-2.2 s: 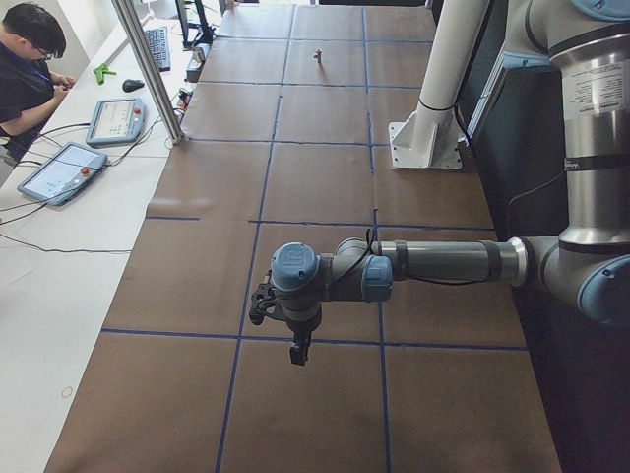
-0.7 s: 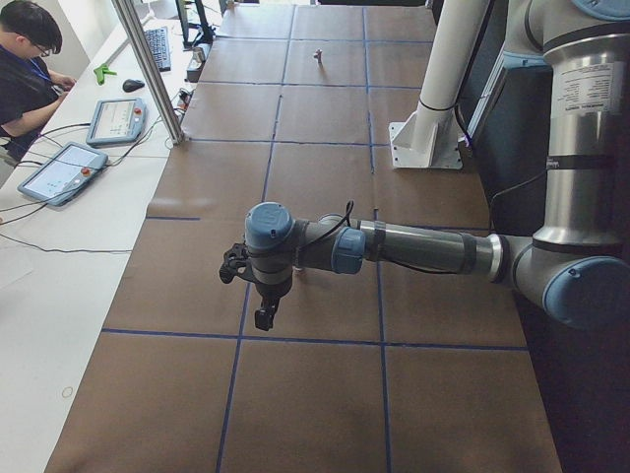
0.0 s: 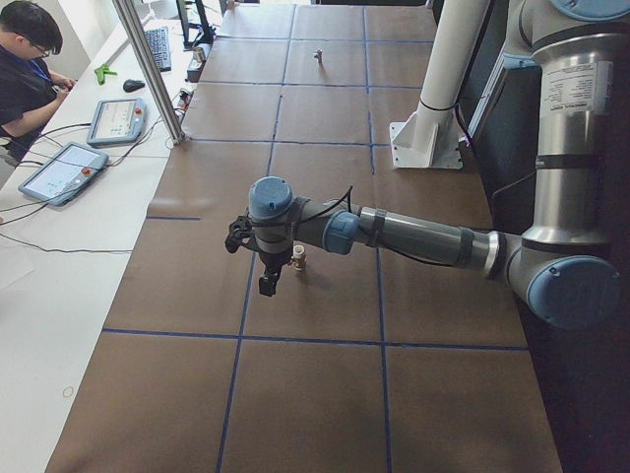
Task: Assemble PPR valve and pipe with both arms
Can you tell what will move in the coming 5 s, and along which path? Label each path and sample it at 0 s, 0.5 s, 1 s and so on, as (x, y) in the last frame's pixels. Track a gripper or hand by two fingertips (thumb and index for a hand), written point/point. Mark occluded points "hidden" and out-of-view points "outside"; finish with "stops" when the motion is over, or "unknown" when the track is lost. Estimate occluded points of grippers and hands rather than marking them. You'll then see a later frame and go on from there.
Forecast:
white and brass PPR valve: (298, 258) (298, 258) (298, 258) (298, 258) (298, 258) (298, 257) (296, 251) (295, 225) (301, 189) (307, 152) (312, 124)
robot's left gripper: (272, 293)/(284, 264) (283, 271)/(289, 244) (292, 267)/(299, 243) (297, 264)/(303, 240) (297, 263)/(303, 240) (298, 262)/(302, 244) (298, 253)/(300, 244) (295, 223)/(296, 214) (304, 168)/(304, 161) (315, 135)/(315, 129) (315, 124)/(313, 118)

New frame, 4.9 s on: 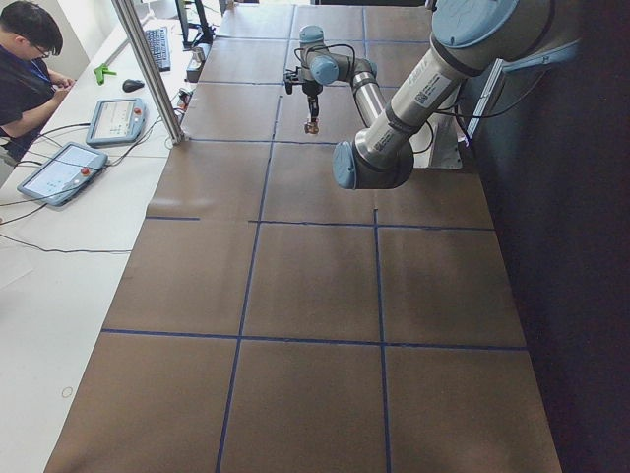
robot's left gripper: (315, 123)/(314, 117) (314, 128)/(313, 122) (314, 131)/(313, 125) (313, 135)/(312, 127) (311, 133)/(310, 117) (304, 148)/(306, 132) (285, 188)/(294, 171) (271, 252)/(284, 227) (283, 299)/(296, 268) (284, 301)/(297, 269) (295, 315)/(306, 283)
robot's right gripper: (319, 8)/(316, 1) (319, 8)/(317, 1) (319, 8)/(317, 1) (319, 8)/(317, 1) (318, 8)/(316, 1) (318, 8)/(315, 1) (315, 7)/(313, 1) (309, 9)/(308, 3) (309, 25)/(310, 17) (316, 39)/(316, 30) (318, 47)/(318, 37)

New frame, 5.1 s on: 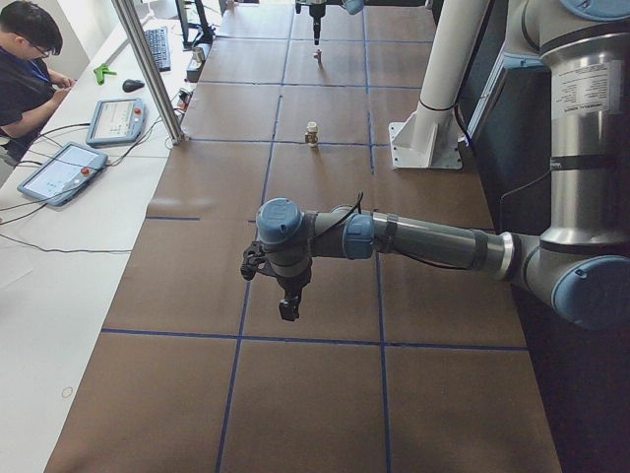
small metal pipe fitting: (318, 56) (318, 56) (318, 56) (318, 56) (318, 56) (309, 54) (300, 51) (299, 63) (302, 84) (305, 102) (308, 114)
robot's left gripper: (296, 316)/(306, 284) (297, 318)/(307, 285) (297, 318)/(307, 286) (298, 318)/(307, 286) (298, 318)/(308, 286) (300, 321)/(310, 289) (308, 333)/(315, 298) (306, 337)/(313, 302) stops
robot's right gripper: (319, 48)/(318, 38) (319, 55)/(318, 46) (321, 58)/(320, 49) (322, 59)/(321, 51) (322, 59)/(321, 56) (318, 56)/(318, 54) (303, 52)/(304, 49) (297, 65)/(299, 62) (302, 87)/(306, 84) (304, 105)/(308, 102) (308, 116)/(313, 113)

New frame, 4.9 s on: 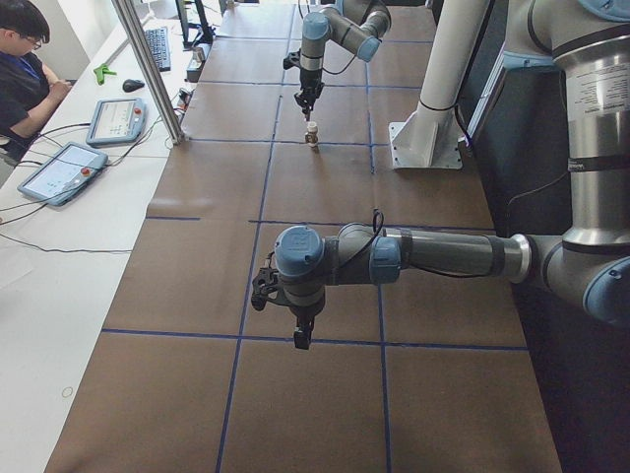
hand on the right: (61, 80)/(66, 85) (59, 78)/(64, 84) (57, 77)/(62, 83) (55, 76)/(61, 82) (57, 75)/(63, 82) (58, 74)/(64, 82) (64, 67)/(70, 72) (70, 59)/(76, 62) (69, 53)/(75, 53) (64, 50)/(69, 48) (59, 48)/(64, 45)
robot's left gripper: (307, 341)/(314, 306) (307, 342)/(314, 306) (307, 343)/(314, 307) (307, 343)/(314, 307) (307, 343)/(314, 307) (307, 343)/(314, 307) (307, 342)/(314, 307) (308, 345)/(314, 309) (307, 354)/(314, 318) stops
robot's right gripper: (307, 115)/(311, 112) (311, 118)/(316, 115) (313, 119)/(317, 116) (315, 121)/(319, 117) (316, 122)/(320, 118) (315, 123)/(319, 119) (313, 124)/(321, 116) (301, 114)/(314, 103) (276, 83)/(287, 71) (277, 51)/(281, 39) (299, 23)/(297, 13)

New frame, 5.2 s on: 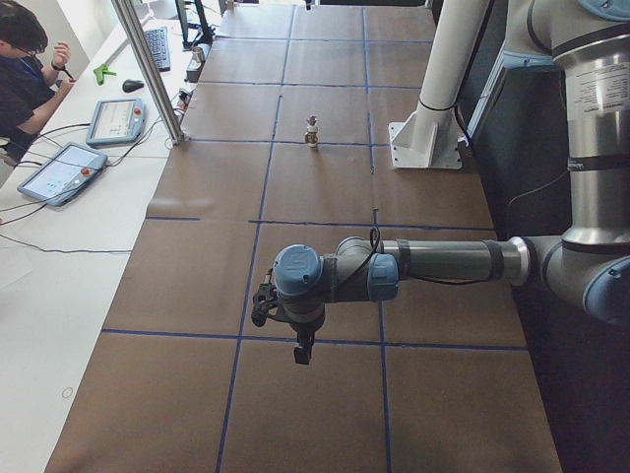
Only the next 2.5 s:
hand on the right: (57, 47)/(62, 43) (62, 49)/(69, 45) (67, 49)/(74, 45) (64, 63)/(72, 67) (64, 73)/(71, 78) (65, 78)/(71, 83)
robot's left gripper: (308, 356)/(315, 320) (317, 355)/(323, 319) stops
robot's right gripper: (311, 13)/(308, 5) (331, 9)/(329, 2) stops

